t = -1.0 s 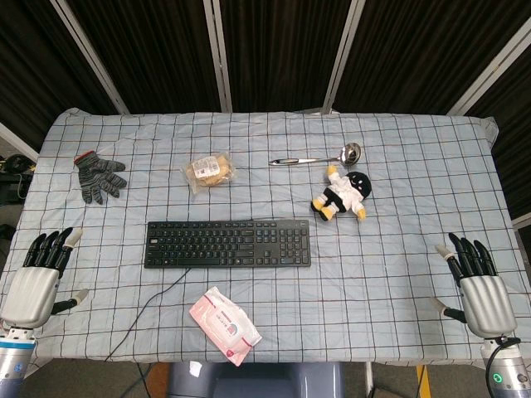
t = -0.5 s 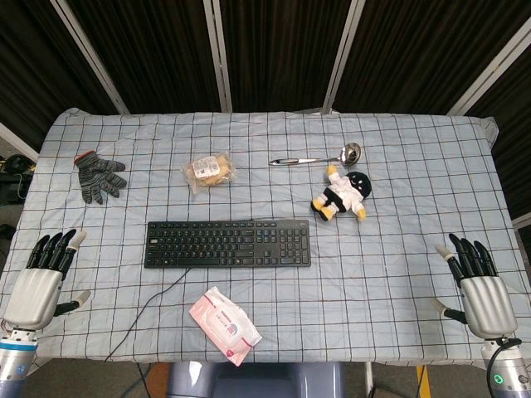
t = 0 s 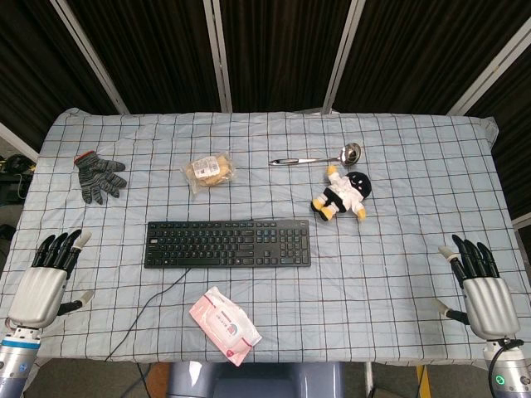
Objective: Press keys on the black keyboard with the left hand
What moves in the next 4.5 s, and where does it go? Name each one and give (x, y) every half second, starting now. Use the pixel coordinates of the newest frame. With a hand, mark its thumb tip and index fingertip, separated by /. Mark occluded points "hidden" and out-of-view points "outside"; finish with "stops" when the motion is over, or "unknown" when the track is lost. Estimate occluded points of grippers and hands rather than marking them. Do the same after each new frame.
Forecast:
left robot hand: (92, 292)/(90, 233) (107, 267)/(123, 227) (147, 257)/(166, 223) (185, 250)/(202, 222) (196, 250)/(211, 225) (198, 253)/(213, 230) (200, 256)/(215, 232) (200, 256)/(216, 232) (200, 255)/(215, 231) (199, 251)/(215, 225)

